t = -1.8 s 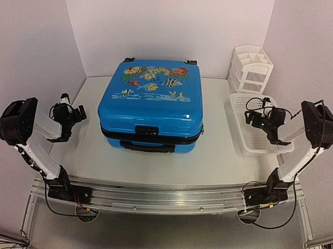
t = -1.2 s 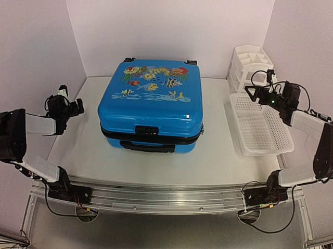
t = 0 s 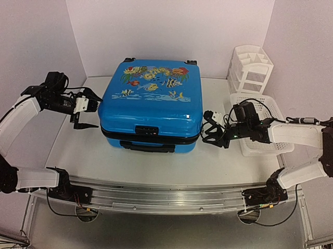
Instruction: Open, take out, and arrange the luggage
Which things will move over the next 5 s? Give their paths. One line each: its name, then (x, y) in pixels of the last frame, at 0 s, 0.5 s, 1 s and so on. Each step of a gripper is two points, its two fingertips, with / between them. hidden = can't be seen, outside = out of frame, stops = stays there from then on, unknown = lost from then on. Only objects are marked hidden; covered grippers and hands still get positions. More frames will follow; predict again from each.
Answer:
blue suitcase with fish print: (152, 106) (152, 106) (152, 106) (152, 106) (152, 106) (152, 106) (153, 106) (156, 106) (161, 106) (165, 105) (169, 105)
left gripper: (102, 100)/(99, 127) (102, 101)/(98, 127) (101, 102)/(96, 127) (100, 103)/(95, 127) (100, 103)/(95, 128) (100, 105)/(95, 130) (102, 109)/(98, 132) (105, 112)/(102, 135) (110, 117)/(106, 140) (116, 122)/(110, 146) (122, 128)/(114, 152)
right gripper: (205, 132)/(202, 141) (202, 129)/(201, 136) (201, 128)/(200, 133) (201, 129)/(200, 132) (201, 130)/(200, 131) (200, 132)/(200, 133) (198, 139)/(198, 140) (193, 143)/(193, 145) (184, 144)/(184, 146) (169, 145)/(169, 147) (155, 147)/(155, 148)

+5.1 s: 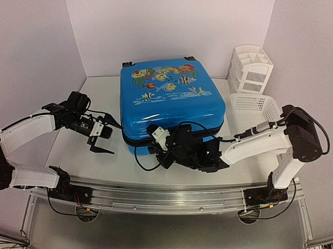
left gripper: (123, 129)/(115, 153) (125, 130)/(116, 156) (125, 130)/(117, 155) (113, 94)/(109, 119) (117, 65)/(115, 85) (123, 50)/(122, 68) (128, 54)/(125, 71) (134, 62)/(127, 78) (126, 82)/(121, 100) (123, 93)/(116, 110) (122, 99)/(117, 117)
right gripper: (153, 147)/(153, 148) (140, 145)/(140, 147) (134, 143)/(134, 145) (133, 143)/(133, 144) (133, 143)/(133, 144) (133, 143)/(133, 144) (134, 142)/(134, 144) (135, 141)/(135, 143) (132, 137)/(133, 144) (139, 127)/(144, 137) (202, 76)/(205, 82)

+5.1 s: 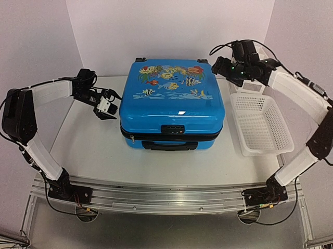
blue suitcase with fish print: (172, 104) (174, 104) (175, 103) (170, 104) (169, 105) (169, 105) (169, 105) (168, 105) (166, 105) (158, 106) (158, 105)
left gripper: (122, 100)/(117, 118) (126, 101)/(122, 121) (129, 108)/(127, 128) (143, 125)/(139, 146) (129, 97)/(125, 122) (118, 76)/(112, 98) (115, 70)/(107, 89) (120, 78)/(111, 94) (118, 84)/(109, 98) (110, 95)/(102, 109) (111, 95)/(103, 110)
right gripper: (212, 68)/(214, 74) (204, 66)/(214, 74) (194, 58)/(204, 68) (160, 58)/(169, 67) (154, 65)/(165, 73) (178, 77)/(188, 83) (205, 90)/(212, 95) (223, 104)/(227, 109) (216, 102)/(219, 108) (208, 101)/(211, 106) (197, 134)/(197, 141)

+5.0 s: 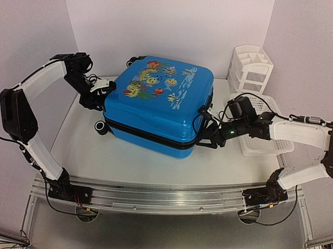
left gripper: (111, 95)/(104, 110) (111, 95)/(104, 110) (111, 95)/(103, 110) (109, 95)/(101, 110) (106, 97)/(98, 113) (105, 99)/(96, 114) (106, 100)/(98, 115) (106, 100)/(98, 115) (106, 104)/(100, 118) (110, 111)/(106, 123) (113, 115)/(110, 127)
right gripper: (197, 136)/(196, 144) (199, 140)/(198, 147) (197, 139)/(196, 144) (193, 138)/(193, 140) (193, 137)/(193, 139) (193, 139)/(193, 140) (193, 145)/(193, 147) (192, 145)/(192, 147) (189, 143)/(189, 145) (177, 143)/(177, 145) (152, 143)/(152, 145)

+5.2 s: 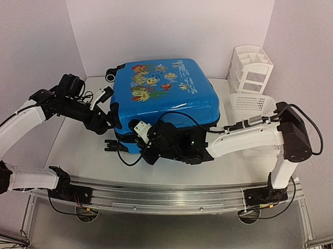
blue suitcase with fish print: (162, 104) (163, 104) (163, 105) (163, 107) (163, 107) (163, 107) (163, 107) (161, 107) (154, 105) (144, 103) (141, 102)
left gripper: (114, 116)/(111, 128) (114, 119)/(111, 130) (115, 121)/(111, 133) (112, 102)/(114, 117) (105, 66)/(111, 82) (106, 65)/(105, 80) (114, 72)/(111, 83) (114, 74)/(110, 84) (105, 81)/(101, 92) (96, 94)/(89, 105) (96, 102)/(87, 112)
right gripper: (137, 143)/(137, 145) (120, 142)/(120, 144) (120, 143)/(120, 145) (120, 145)/(120, 146) (120, 145)/(120, 146) (120, 144)/(120, 145) (120, 143)/(120, 144) (124, 144)/(124, 145) (139, 145)/(139, 146) (160, 142)/(160, 143) (171, 138)/(171, 139)

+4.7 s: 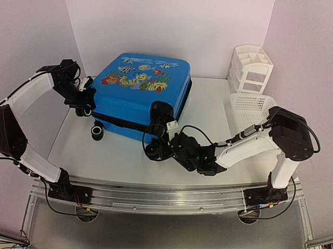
blue suitcase with fish print: (140, 102) (141, 102) (142, 101) (143, 101) (145, 103) (146, 104) (146, 107) (147, 108) (147, 108) (150, 108) (161, 106)
left gripper: (94, 99)/(85, 109) (98, 105)/(89, 113) (100, 108)/(91, 115) (102, 109)/(93, 116) (103, 109)/(94, 117) (105, 112)/(96, 120) (104, 114)/(95, 123) (101, 111)/(95, 124) (96, 101)/(93, 119) (97, 95)/(92, 115) (111, 109)/(105, 128)
right gripper: (168, 139)/(168, 141) (173, 137)/(173, 139) (173, 136)/(175, 137) (166, 135)/(167, 136) (142, 133)/(143, 134) (116, 132)/(116, 134) (107, 132)/(107, 134) (108, 132)/(110, 136) (110, 131)/(113, 138) (114, 132)/(117, 138) (125, 137)/(127, 143)

